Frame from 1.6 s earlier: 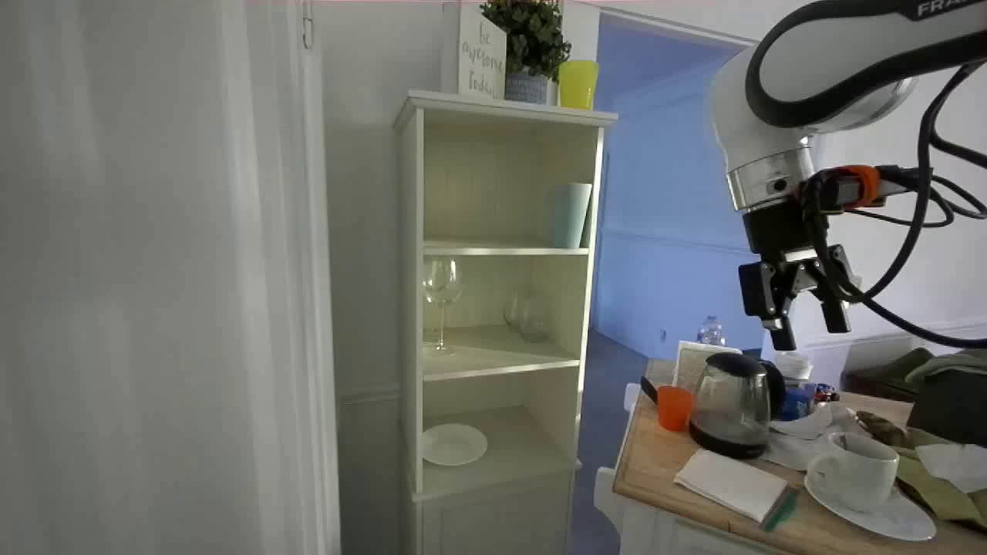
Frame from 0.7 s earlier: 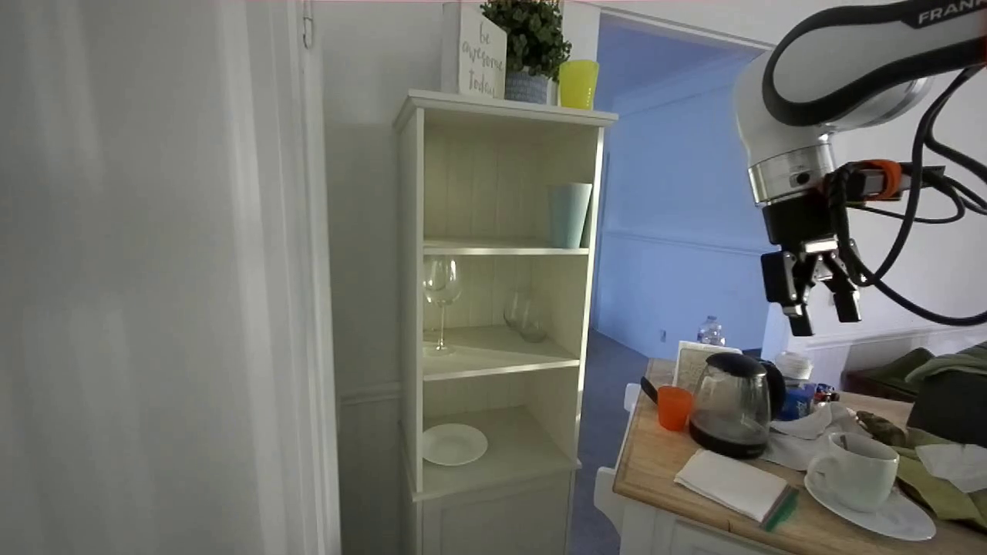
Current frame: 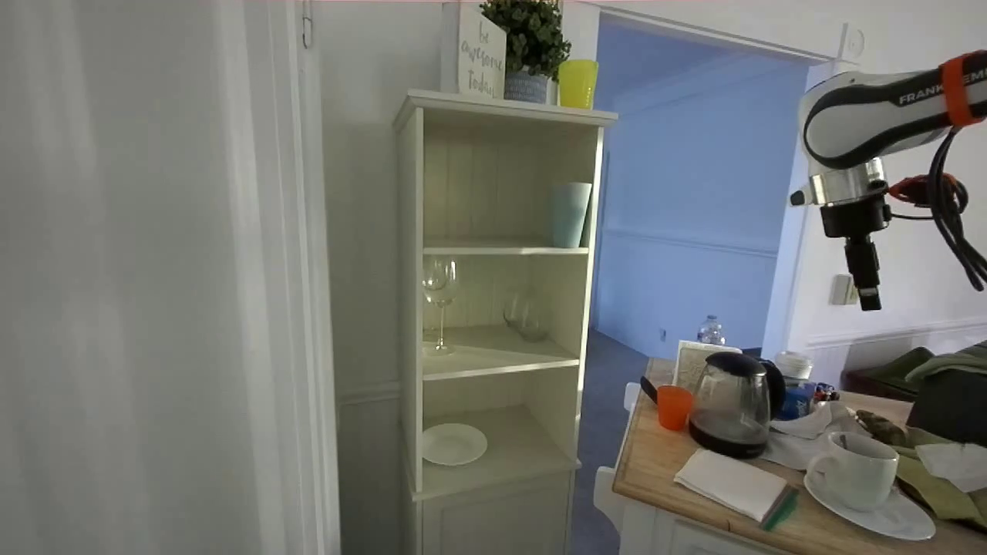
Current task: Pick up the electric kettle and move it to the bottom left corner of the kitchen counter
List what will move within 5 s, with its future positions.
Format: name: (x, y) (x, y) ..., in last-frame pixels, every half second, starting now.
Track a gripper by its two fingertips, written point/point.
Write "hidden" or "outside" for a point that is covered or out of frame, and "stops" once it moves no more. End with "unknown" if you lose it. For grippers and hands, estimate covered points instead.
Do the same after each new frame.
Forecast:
gripper: (870, 294)/(872, 309) (801, 299)/(818, 314) (792, 318)/(813, 327) (791, 317)/(812, 326) (780, 322)/(809, 334) (772, 343)/(804, 357) (759, 346)/(788, 361) (750, 353)/(779, 368) (751, 363)/(782, 377) (755, 371)/(774, 380) (755, 372)/(770, 379)

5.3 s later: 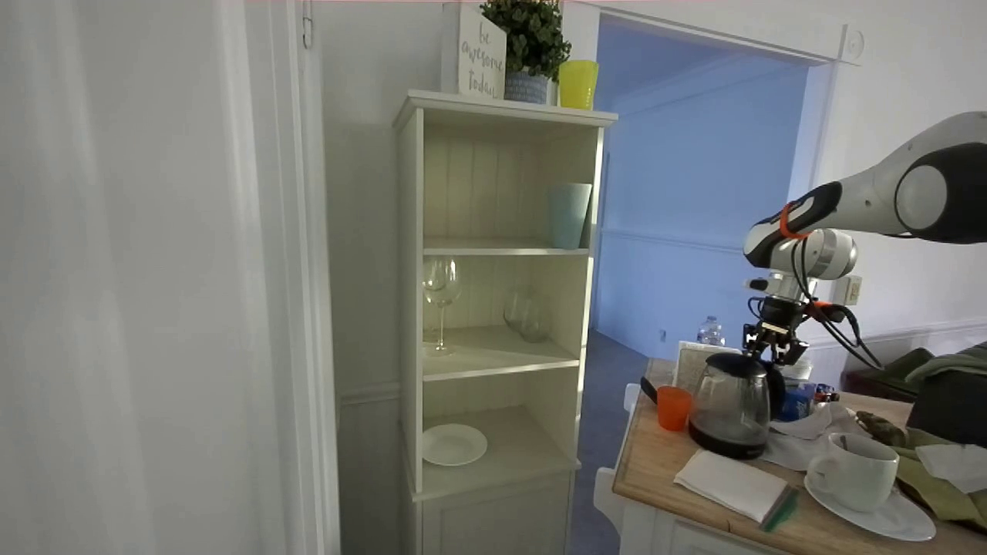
glass electric kettle: (734, 405) (740, 410) (743, 404) (729, 396) (714, 387) (698, 380) (674, 391) (668, 402) (668, 410) stops
gripper: (755, 372)/(770, 379) (759, 375)/(776, 381) (761, 369)/(778, 375) (763, 351)/(781, 356) (747, 341)/(765, 347) (721, 348)/(737, 354) (698, 361)/(712, 368) (692, 371)/(704, 380) (695, 381)/(706, 390) stops

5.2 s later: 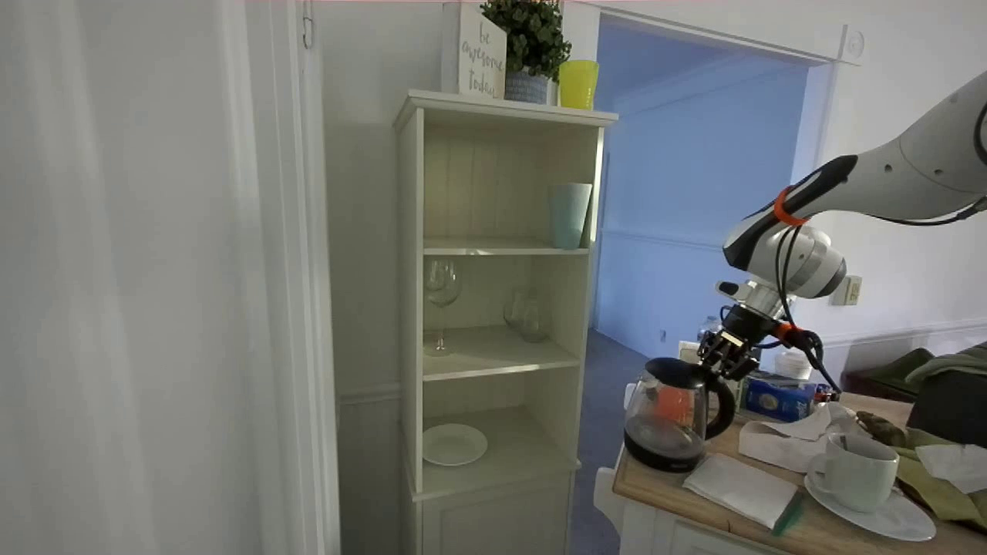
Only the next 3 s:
glass electric kettle: (674, 415) (687, 419) (689, 421) stops
flat white pouch with green edge: (745, 492) (761, 496) stops
gripper: (700, 382)/(712, 391) (711, 384)/(725, 393) (711, 385)/(725, 394) (713, 390)/(727, 398) (714, 391)/(729, 399) (712, 379)/(740, 395) (738, 352)/(773, 366)

